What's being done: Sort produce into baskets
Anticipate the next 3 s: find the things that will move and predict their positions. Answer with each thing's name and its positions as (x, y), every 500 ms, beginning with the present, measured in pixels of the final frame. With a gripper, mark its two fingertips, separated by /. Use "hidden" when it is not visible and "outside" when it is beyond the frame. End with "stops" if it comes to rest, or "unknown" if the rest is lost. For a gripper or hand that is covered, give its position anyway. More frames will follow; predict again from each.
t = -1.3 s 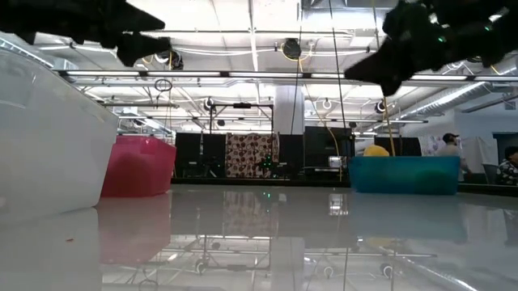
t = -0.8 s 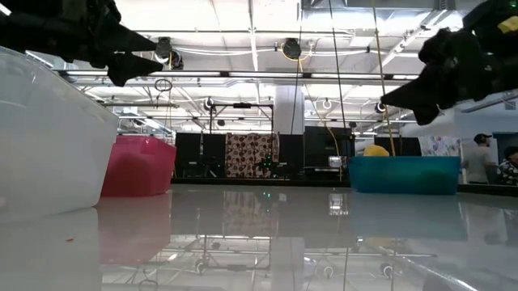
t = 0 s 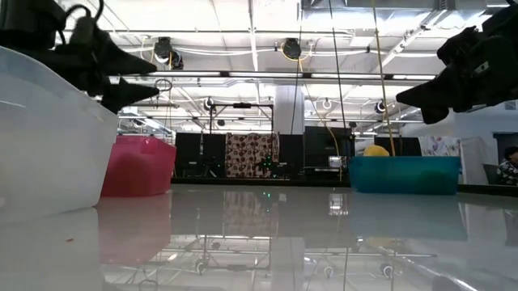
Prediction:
robot's left gripper: (160, 88)/(155, 66) (152, 121)/(154, 107) stops

